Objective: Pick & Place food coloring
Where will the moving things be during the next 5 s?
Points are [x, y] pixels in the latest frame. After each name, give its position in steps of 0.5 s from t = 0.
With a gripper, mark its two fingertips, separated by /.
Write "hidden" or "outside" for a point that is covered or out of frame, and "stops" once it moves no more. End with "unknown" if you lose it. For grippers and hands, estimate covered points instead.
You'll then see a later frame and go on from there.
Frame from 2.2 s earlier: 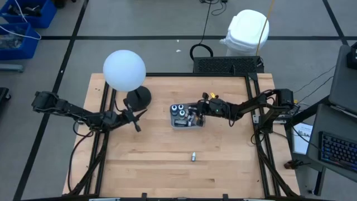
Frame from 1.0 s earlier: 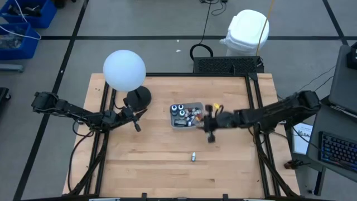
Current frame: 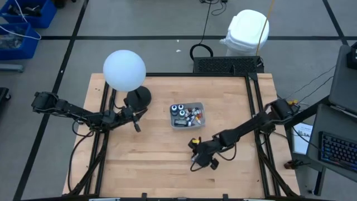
small food coloring bottle with white cap: [194, 157] hidden hidden [176, 135] [175, 127] [175, 123] [174, 121] [174, 121] [174, 121] [175, 123] [176, 124]
robot's left gripper: [148, 108]/[148, 109] [148, 109]/[149, 110] [148, 109]/[149, 110] [159, 116]/[159, 118] [174, 117]/[176, 127] [173, 114]/[177, 125] [175, 117]/[177, 124] [175, 118]/[176, 123] [175, 119]/[176, 122] stops
robot's right gripper: [195, 162]/[191, 157] [194, 159]/[190, 156] [192, 158]/[191, 157] [175, 134]/[175, 132] [175, 122]/[175, 120] [175, 122]/[174, 120] [174, 119]/[174, 117] [173, 121]/[173, 119] [173, 121]/[173, 119] [176, 123]/[175, 120] [178, 123]/[178, 120]

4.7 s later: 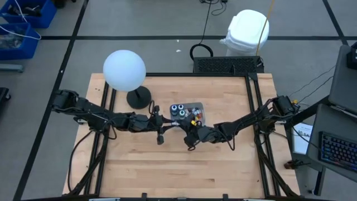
small food coloring bottle with white cap: [176, 123] [176, 124] [176, 124] [177, 125] [185, 121] [192, 115] [191, 114] hidden hidden hidden hidden
robot's left gripper: [175, 122]/[176, 125] [175, 122]/[176, 125] [175, 122]/[176, 125] [175, 120]/[176, 131] [171, 127]/[171, 142] [170, 128]/[169, 143] [170, 128]/[169, 142] [170, 128]/[169, 142] [170, 122]/[171, 137] [169, 125]/[169, 139] [168, 128]/[167, 142]
robot's right gripper: [178, 123]/[177, 120] [178, 123]/[177, 120] [177, 123]/[177, 122] [177, 123]/[177, 122] [190, 112]/[190, 112] [194, 107]/[193, 107] [200, 88]/[199, 88] [195, 107]/[195, 105] [212, 104]/[212, 102] [199, 106]/[198, 104] [198, 102]/[197, 101]

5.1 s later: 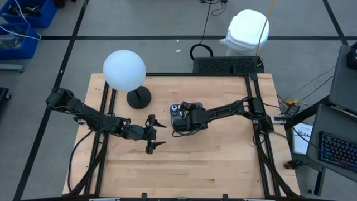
robot's left gripper: [168, 128]/[167, 142] [168, 127]/[167, 141] [168, 127]/[167, 142] [168, 127]/[167, 142] [168, 127]/[167, 142] [168, 127]/[167, 142] [168, 127]/[167, 142] [167, 133]/[165, 146] [171, 142]/[171, 143] [172, 137]/[172, 137] [171, 124]/[171, 124]
robot's right gripper: [198, 103]/[197, 103] [198, 108]/[197, 107] [199, 105]/[197, 104] [199, 106]/[197, 106] [201, 103]/[200, 102] [201, 102]/[198, 100] [201, 95]/[198, 93] [203, 98]/[203, 97] [215, 101]/[215, 101] [212, 108]/[212, 108] [207, 110]/[207, 110]

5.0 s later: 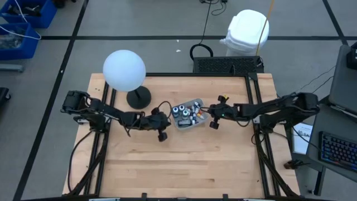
robot's left gripper: [171, 125]/[171, 125] [170, 120]/[170, 121] [169, 119]/[170, 119] [169, 119]/[170, 120] [165, 121]/[166, 122] [159, 119]/[159, 119] [157, 122]/[157, 123] [143, 119]/[143, 119] [144, 124]/[144, 124] [138, 113]/[138, 113] [136, 116]/[136, 116]
robot's right gripper: [207, 110]/[207, 110] [203, 116]/[203, 116] [200, 120]/[200, 120] [200, 121]/[200, 121] [203, 121]/[203, 121] [207, 119]/[207, 119] [213, 112]/[213, 112] [219, 111]/[219, 111] [221, 113]/[221, 113] [222, 112]/[222, 112] [225, 113]/[225, 113]

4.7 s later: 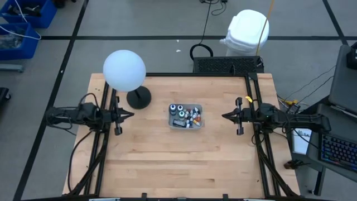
robot's left gripper: [135, 114]/[135, 114] [139, 117]/[139, 117] [139, 122]/[139, 122] [142, 126]/[142, 126] stops
robot's right gripper: [222, 114]/[222, 114] [225, 114]/[225, 114] [224, 121]/[224, 121] stops

